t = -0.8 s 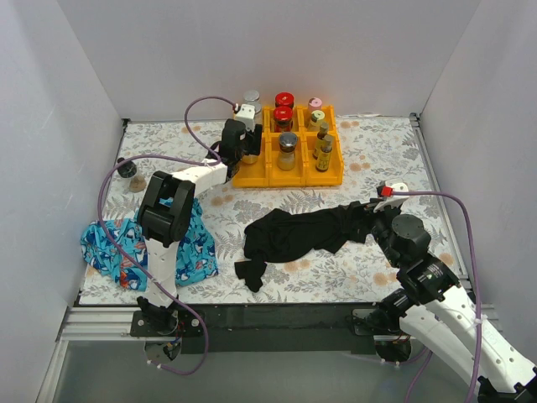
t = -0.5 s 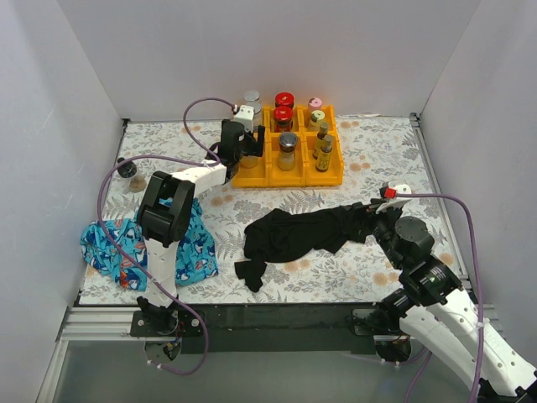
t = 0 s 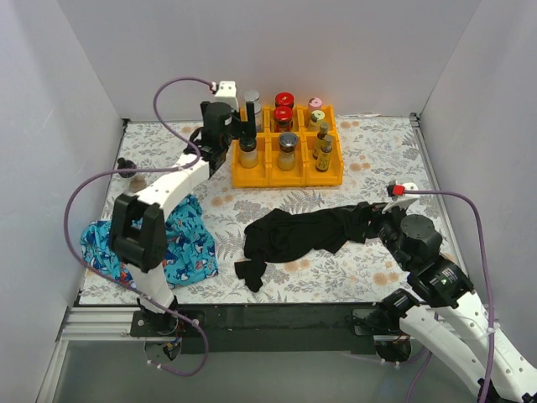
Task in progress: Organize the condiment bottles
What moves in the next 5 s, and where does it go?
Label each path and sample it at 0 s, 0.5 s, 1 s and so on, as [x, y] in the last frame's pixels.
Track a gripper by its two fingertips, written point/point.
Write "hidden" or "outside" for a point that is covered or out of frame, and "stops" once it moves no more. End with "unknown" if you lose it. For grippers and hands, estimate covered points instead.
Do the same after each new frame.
black-capped bottle of brown spice: [132, 175] hidden hidden [134, 175] [136, 172] [141, 169] [159, 168] [194, 164] [229, 158] [249, 160] [249, 162]
robot's left gripper: [221, 120]/[251, 120] [121, 144]/[150, 125] [105, 167]/[128, 147] [117, 177]/[137, 161] [120, 172]/[137, 159] [126, 168]/[140, 158] [147, 171]/[163, 163] [183, 159]/[201, 155] [223, 150]/[241, 151] [238, 152]/[255, 154] [239, 150]/[255, 153]

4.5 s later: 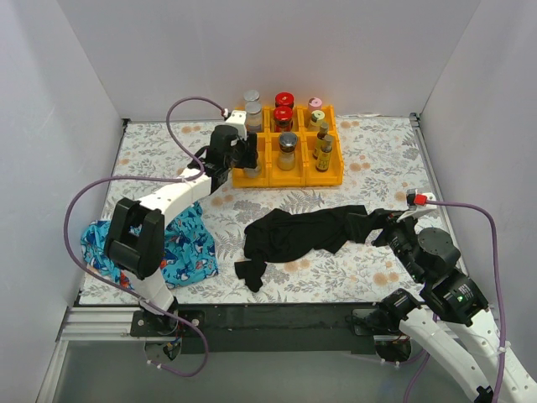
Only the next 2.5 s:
robot's left gripper: [238, 152]/[255, 154] [239, 150]/[255, 153] [240, 154]/[256, 157] [235, 153]/[261, 157] [228, 141]/[257, 144] [230, 167]/[254, 176]
robot's right gripper: [349, 213]/[376, 210] [349, 214]/[377, 210] [347, 214]/[374, 210] [344, 215]/[371, 211] [340, 210]/[368, 207] [339, 202]/[367, 200]

